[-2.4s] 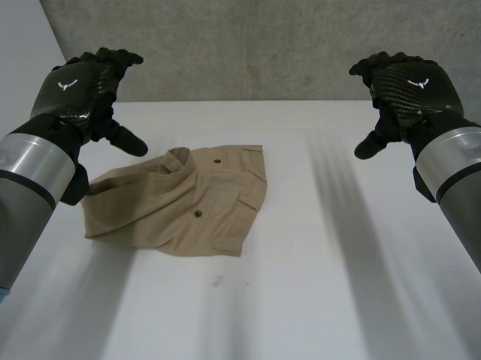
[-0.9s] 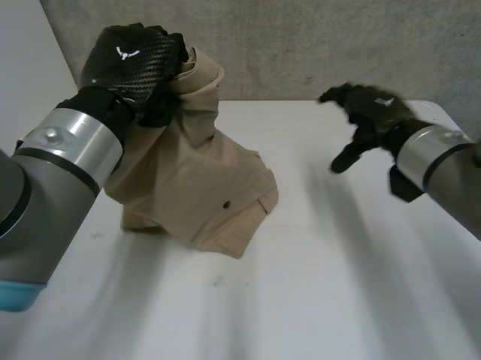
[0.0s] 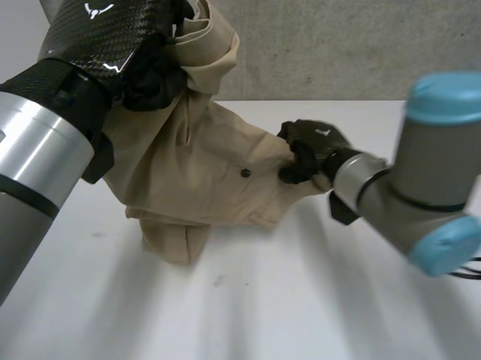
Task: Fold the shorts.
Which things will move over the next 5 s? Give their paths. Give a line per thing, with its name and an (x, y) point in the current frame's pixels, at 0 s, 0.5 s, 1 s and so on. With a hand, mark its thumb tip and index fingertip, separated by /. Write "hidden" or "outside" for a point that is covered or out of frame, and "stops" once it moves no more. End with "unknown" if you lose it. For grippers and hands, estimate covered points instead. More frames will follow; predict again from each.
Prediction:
khaki shorts: (201, 154) (248, 210) (265, 208) (262, 207) (260, 206) (262, 205) (267, 192) (279, 194) (282, 199) (262, 185) (251, 187)
left robot hand: (180, 56)/(190, 15) (173, 165)/(175, 122) (202, 129)/(204, 56) (204, 179)/(212, 117) (206, 228)/(219, 179) (208, 229)/(220, 194) (205, 173)/(211, 149) (194, 165)/(198, 144) (179, 184)/(183, 163) (163, 178)/(162, 161) (160, 198)/(167, 155)
right robot hand: (282, 175)/(282, 142) (343, 191)/(326, 157) (338, 137)/(331, 77) (349, 190)/(333, 136) (360, 244)/(335, 195) (351, 254)/(327, 209) (353, 202)/(340, 173) (369, 176)/(360, 159) (370, 180)/(360, 165) (350, 181)/(340, 164) (343, 198)/(333, 180)

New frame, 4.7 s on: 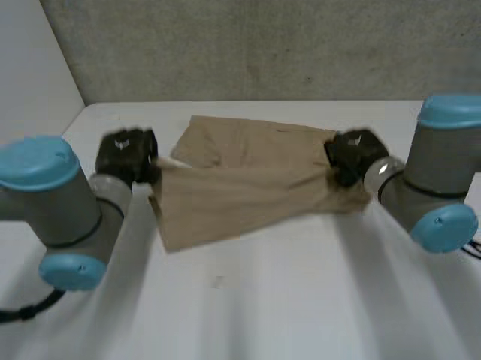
khaki shorts: (254, 180) (250, 191) (250, 191) (250, 191) (250, 191) (250, 191) (250, 191) (252, 188) (254, 185) (256, 182) (255, 181)
left robot hand: (157, 175)/(153, 160) (162, 214)/(176, 152) (190, 287)/(207, 239) (189, 282)/(200, 252) (188, 270)/(193, 253) (184, 249)/(189, 224) (181, 279)/(186, 251) (175, 251)/(178, 225) (169, 222)/(171, 200) (164, 198)/(166, 179) (163, 193)/(165, 174)
right robot hand: (341, 182)/(332, 164) (344, 209)/(333, 191) (343, 214)/(335, 196) (343, 214)/(335, 197) (343, 213)/(336, 197) (344, 208)/(337, 193) (346, 214)/(338, 196) (356, 223)/(346, 199) (366, 233)/(355, 202) (371, 239)/(359, 205) (358, 231)/(352, 207)

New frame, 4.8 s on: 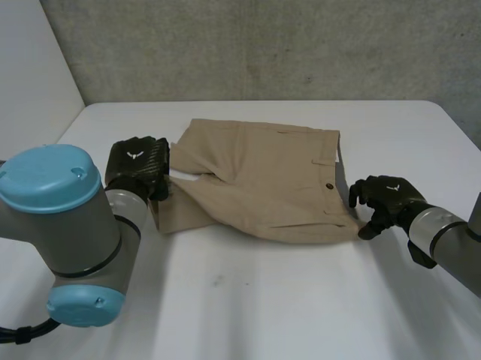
khaki shorts: (256, 182) (254, 180) (282, 86) (270, 75) (263, 101) (264, 175) (264, 212) (263, 218) (262, 223) (261, 227) (259, 227)
left robot hand: (165, 195)/(167, 175) (161, 191)/(163, 172) outside outside outside (152, 201)/(160, 183) (153, 258)/(166, 239) (172, 231)/(188, 210) (191, 204)/(209, 181) (197, 188)/(217, 164) (183, 190)/(204, 165)
right robot hand: (362, 235)/(352, 205) (354, 224)/(350, 211) outside outside outside (370, 204)/(360, 189) (380, 258)/(364, 241) (378, 252)/(357, 225) (376, 246)/(351, 209) (375, 243)/(346, 200) (375, 244)/(346, 200)

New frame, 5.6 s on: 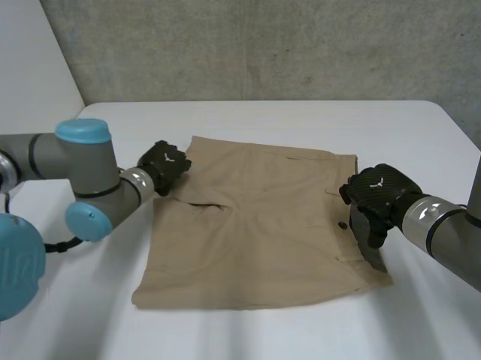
khaki shorts: (258, 228) (258, 228) (258, 228) (258, 228) (260, 228) (262, 231) (266, 226) (266, 202) (276, 197) (276, 197) (286, 202)
left robot hand: (166, 192)/(188, 166) (155, 249)/(178, 209) (148, 299)/(169, 251) (153, 314)/(167, 282) (152, 300)/(163, 279) (147, 302)/(161, 278) (152, 236)/(169, 204) (191, 155)/(206, 126) (205, 153)/(230, 101) (183, 146)/(196, 74) (170, 177)/(181, 106)
right robot hand: (374, 245)/(346, 201) (382, 277)/(352, 231) (386, 299)/(359, 258) (378, 282)/(368, 264) (381, 286)/(368, 260) (380, 291)/(369, 272) (385, 256)/(374, 238) (367, 191)/(358, 174) (361, 178)/(352, 123) (381, 193)/(369, 132) (382, 183)/(369, 136)

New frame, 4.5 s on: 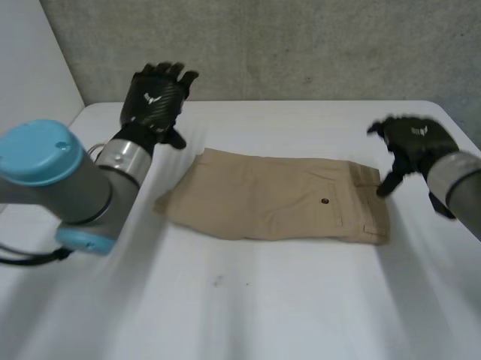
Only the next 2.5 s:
khaki shorts: (276, 197) (286, 202) (296, 207) (286, 207) (271, 212) (271, 212)
left robot hand: (183, 146)/(196, 74) (170, 177)/(181, 106) (157, 207)/(166, 137) (151, 219)/(158, 149) (189, 204)/(197, 137) (240, 205)/(250, 142)
right robot hand: (381, 193)/(369, 132) (382, 183)/(369, 136) (383, 174)/(368, 140) (287, 183)/(268, 153) (248, 206)/(238, 161) (307, 204)/(289, 146)

